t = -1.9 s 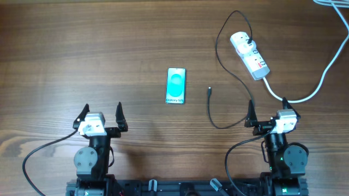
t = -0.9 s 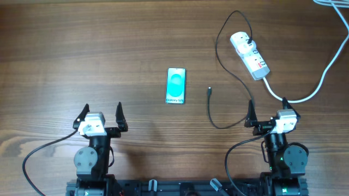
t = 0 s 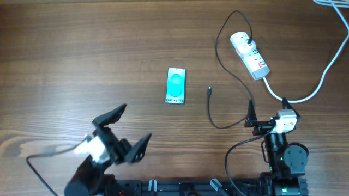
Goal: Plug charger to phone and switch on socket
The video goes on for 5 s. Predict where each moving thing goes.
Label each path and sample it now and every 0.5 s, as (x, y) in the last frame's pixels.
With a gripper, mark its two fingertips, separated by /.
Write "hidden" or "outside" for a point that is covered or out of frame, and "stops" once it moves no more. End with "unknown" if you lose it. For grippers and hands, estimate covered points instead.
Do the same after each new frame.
robot's left gripper: (124, 105)/(148, 132) (89, 96)/(120, 130) (119, 60)/(142, 51) (153, 80)/(181, 71) (156, 72)/(184, 66) (160, 73)/(186, 71) (163, 77)/(188, 77) (164, 82)/(188, 83) (165, 82)/(189, 82) (164, 84)/(188, 85) (162, 85)/(186, 86)

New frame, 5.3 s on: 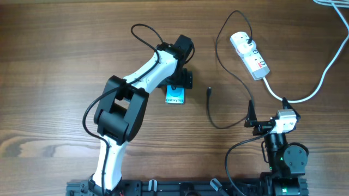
robot's left gripper: (162, 86)/(186, 87) (167, 88)/(191, 90) (167, 87)/(191, 89) (166, 87)/(190, 89) (164, 86)/(187, 87) (165, 86)/(186, 87) (167, 86)/(184, 87) (167, 86)/(183, 87) (165, 89)/(182, 89) (169, 84)/(186, 84) (168, 89)/(186, 89)

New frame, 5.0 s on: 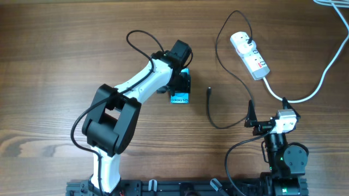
phone with turquoise screen: (179, 85) (179, 85) (179, 85) (179, 86) (178, 89) (175, 99) stops
robot's left gripper: (168, 89)/(186, 89) (168, 86)/(191, 86) (169, 83)/(193, 84) (168, 85)/(192, 85) (171, 91)/(187, 91) (165, 102)/(188, 103) (163, 97)/(187, 96) (163, 97)/(187, 97) (165, 97)/(189, 99) (168, 97)/(189, 98) (170, 97)/(186, 98)

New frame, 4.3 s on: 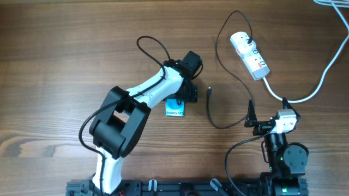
phone with turquoise screen: (175, 99) (176, 99) (177, 99) (178, 99) (179, 101) (179, 102) (179, 102) (179, 102) (177, 101) (171, 99) (166, 97)
robot's left gripper: (167, 97)/(190, 99) (169, 97)/(188, 98) (170, 97)/(186, 98) (168, 98)/(185, 99) (171, 99)/(188, 99) (167, 100)/(191, 99) (167, 100)/(192, 100) (169, 101)/(190, 100) (171, 101)/(188, 100) (166, 101)/(182, 100) (156, 97)/(173, 94)

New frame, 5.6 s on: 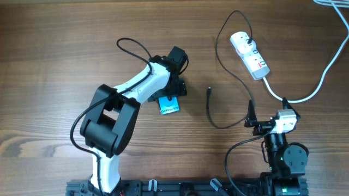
phone with turquoise screen: (167, 96) (167, 96) (166, 97) (167, 94) (171, 82) (170, 70) (170, 69) (170, 69) (170, 69) (170, 69) hidden
robot's left gripper: (155, 98)/(179, 94) (160, 97)/(175, 95) (160, 99)/(175, 96) (163, 98)/(176, 91) (170, 88)/(177, 76) (170, 76)/(170, 60) stops
robot's right gripper: (251, 101)/(282, 98) (251, 101)/(282, 98) (251, 101)/(282, 98) (251, 101)/(282, 98) (251, 101)/(282, 98) (251, 101)/(282, 98) (248, 107)/(267, 93) (234, 99)/(250, 74) (199, 84)/(200, 67) (156, 74)/(188, 70) (160, 71)/(181, 71)

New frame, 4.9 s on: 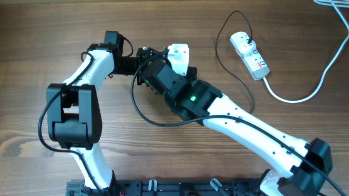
phone with turquoise screen: hidden hidden hidden hidden (170, 61) (168, 63) (167, 63) hidden (164, 64) (158, 67) (146, 72)
robot's left gripper: (170, 75)/(170, 60) (170, 76)/(170, 59) (169, 75)/(169, 59) (169, 76)/(169, 53) (169, 73)/(169, 56) (169, 69)/(169, 60) (169, 67)/(169, 62) (169, 65)/(169, 64) (168, 63)/(168, 62) (160, 66)/(160, 66) (146, 70)/(146, 70)
robot's right gripper: (159, 70)/(183, 70) (164, 71)/(175, 71) (169, 71)/(170, 71) (175, 64)/(176, 64) (170, 68)/(171, 69) (170, 68)/(171, 68) (167, 68)/(168, 68) (162, 55)/(168, 83) (190, 45)/(220, 60) (201, 78)/(227, 79) (204, 91)/(216, 91)

